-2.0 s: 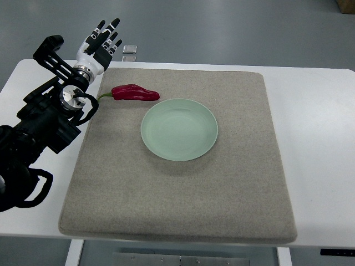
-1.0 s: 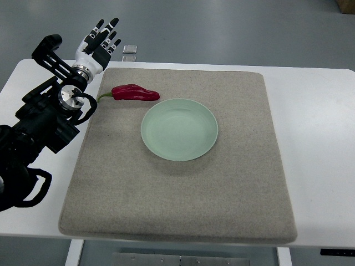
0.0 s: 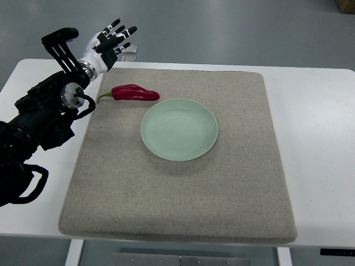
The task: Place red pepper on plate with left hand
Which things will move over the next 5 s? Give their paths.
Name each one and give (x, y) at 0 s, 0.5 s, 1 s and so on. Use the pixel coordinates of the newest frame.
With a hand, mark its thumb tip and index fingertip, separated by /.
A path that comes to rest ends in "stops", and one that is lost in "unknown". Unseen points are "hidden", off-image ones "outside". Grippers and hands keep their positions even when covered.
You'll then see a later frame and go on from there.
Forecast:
red pepper: (133, 93) (133, 93) (133, 93) (133, 93) (133, 93) (133, 93) (133, 94) (133, 97) (144, 86) (163, 84) (182, 107)
left robot hand: (136, 28)/(119, 20) (145, 61)/(138, 37) (146, 87)/(149, 53) (139, 97)/(154, 65) (134, 105)/(152, 75) (133, 108)/(150, 81) (134, 105)/(148, 85) (135, 102)/(143, 92) (146, 90)/(154, 79) (165, 88)/(172, 76) (183, 111)/(193, 101)
passerby's hand: outside outside outside outside (225, 42)/(230, 47) (107, 30)/(113, 36) (65, 33)/(70, 37) (13, 5)/(18, 9) outside (14, 9)/(19, 14) (12, 7)/(18, 12)

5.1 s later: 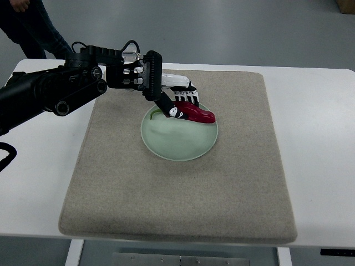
red pepper: (186, 112) (181, 118) (182, 121) (183, 125) stops
left robot hand: (187, 117)/(197, 107) (182, 122)/(194, 113) (176, 115)/(190, 103) (170, 108)/(186, 93) (142, 85)/(155, 62) (132, 80)/(142, 43) (129, 39)/(115, 6) (128, 17)/(105, 2) (121, 13)/(102, 3) (120, 17)/(104, 8) (120, 22)/(103, 15)

